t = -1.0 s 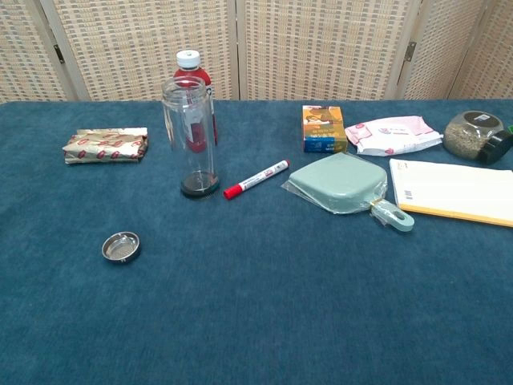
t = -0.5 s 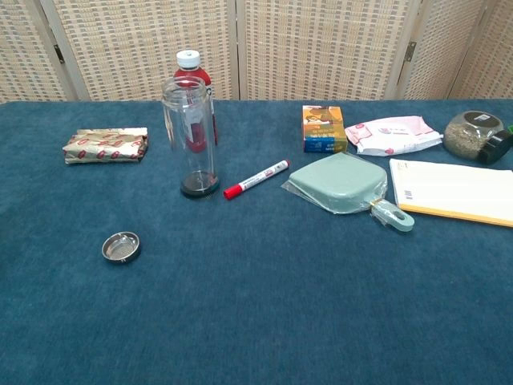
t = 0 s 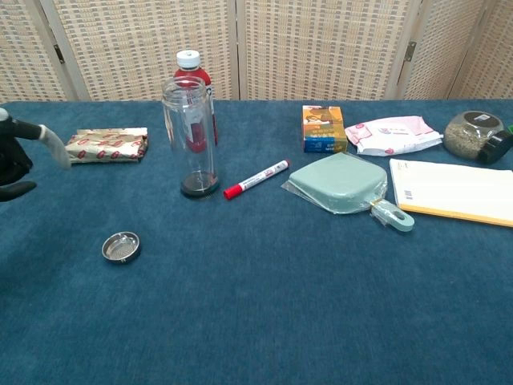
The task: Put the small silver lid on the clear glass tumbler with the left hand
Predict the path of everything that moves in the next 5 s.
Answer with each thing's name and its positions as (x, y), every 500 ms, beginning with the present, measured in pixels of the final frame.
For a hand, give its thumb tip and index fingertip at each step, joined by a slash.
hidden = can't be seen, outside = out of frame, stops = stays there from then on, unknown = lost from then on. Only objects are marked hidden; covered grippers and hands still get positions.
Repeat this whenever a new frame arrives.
small silver lid: (121, 247) (121, 247) (121, 247) (121, 247) (121, 248) (118, 246) (105, 180) (113, 95) (147, 68) (172, 72) (180, 79)
left robot hand: (35, 184)/(67, 168) (91, 221)/(115, 208) (115, 237)/(130, 228) (119, 246)/(128, 237) (123, 247)/(124, 240) (123, 241)/(119, 236) (105, 169)/(101, 166) (113, 82)/(107, 78) (147, 54)/(141, 51) (175, 58)/(170, 56) (181, 69)/(176, 66)

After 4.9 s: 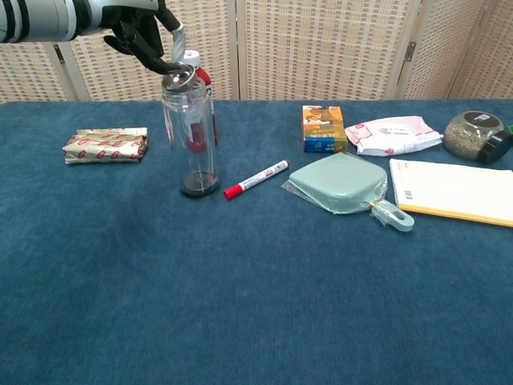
small silver lid: (180, 79) (182, 82) (185, 95) stops
left robot hand: (181, 67)/(176, 64) (180, 76)/(176, 72) (177, 68)/(184, 68) (177, 39)/(177, 73) (177, 39)/(181, 76) (179, 47)/(182, 81) (181, 55)/(183, 88) (183, 63)/(184, 92) (185, 71)/(185, 93) stops

